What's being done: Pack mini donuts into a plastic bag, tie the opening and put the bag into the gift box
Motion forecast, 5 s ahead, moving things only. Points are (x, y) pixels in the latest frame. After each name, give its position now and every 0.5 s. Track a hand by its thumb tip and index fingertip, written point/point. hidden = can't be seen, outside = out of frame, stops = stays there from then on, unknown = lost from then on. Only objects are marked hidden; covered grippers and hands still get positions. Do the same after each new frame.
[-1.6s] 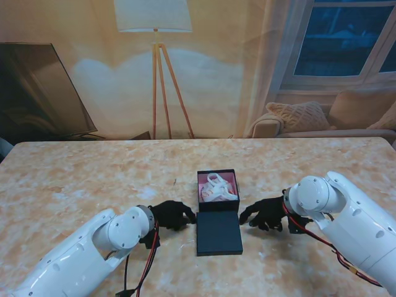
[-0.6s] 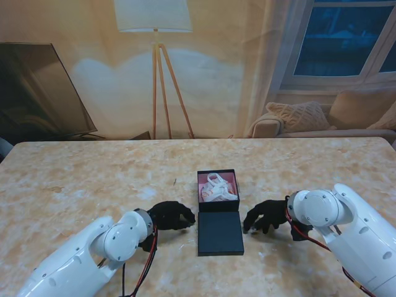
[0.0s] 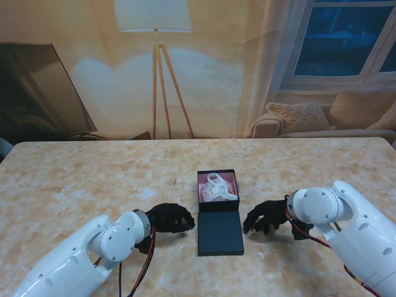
left hand: (191, 228)/(193, 225) (191, 232)/(194, 230) (192, 235)/(196, 233) (194, 234)/(197, 232) (194, 232)/(198, 231) (195, 231)/(198, 230) (195, 232)/(198, 231) (196, 234)/(199, 232) stops

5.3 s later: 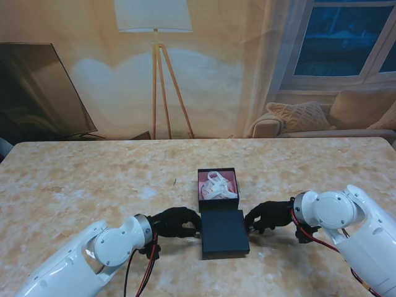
black gift box lid: (224, 233) (225, 233) (226, 230) (225, 228) (225, 226) (224, 223) (222, 218) (220, 212) (218, 206) (218, 200) (218, 193)
left hand: (199, 234)/(201, 229) (200, 233)/(202, 228) (200, 231)/(202, 227) (199, 228)/(201, 225) (199, 227)/(200, 223) (198, 224)/(200, 220) (197, 218)/(198, 214) (196, 212)/(197, 208) (194, 205)/(196, 202) (195, 198)/(196, 195) (195, 191)/(196, 188)
right hand: (250, 228)/(246, 229) (251, 228)/(247, 228) (252, 225)/(248, 225) (251, 223)/(247, 223) (251, 222)/(247, 220) (250, 218)/(246, 217) (248, 213)/(244, 211) (245, 208)/(242, 206) (243, 202)/(240, 200) (241, 196)/(239, 193) (240, 189)/(239, 186)

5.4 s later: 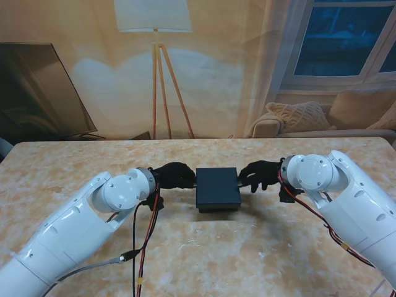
left hand: (196, 186)/(196, 182) (197, 183)/(197, 179) (196, 182)/(197, 178) (196, 180)/(197, 177) (196, 180)/(197, 177) (196, 180)/(197, 177) (196, 181)/(197, 178) (196, 178)/(196, 175) (195, 175)/(194, 172) (196, 171)/(197, 168) (198, 175)/(200, 173)
right hand: (239, 184)/(238, 181) (238, 181)/(239, 178) (238, 179)/(238, 176) (238, 179)/(238, 175) (237, 179)/(238, 176) (237, 180)/(238, 177) (238, 180)/(238, 176) (238, 179)/(238, 175) (241, 175)/(241, 172) (238, 175)/(237, 171) (237, 179)/(236, 176)

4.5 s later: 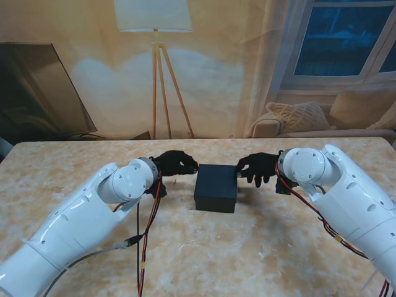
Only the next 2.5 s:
left hand: (196, 171)/(197, 168) (198, 175)/(201, 173) (198, 172)/(201, 170) (194, 178)/(199, 174) (188, 188)/(193, 181) (183, 191)/(187, 183)
right hand: (238, 175)/(236, 171) (237, 179)/(235, 176) (240, 174)/(237, 172) (238, 175)/(235, 172) (234, 185)/(231, 179) (231, 191)/(228, 186)

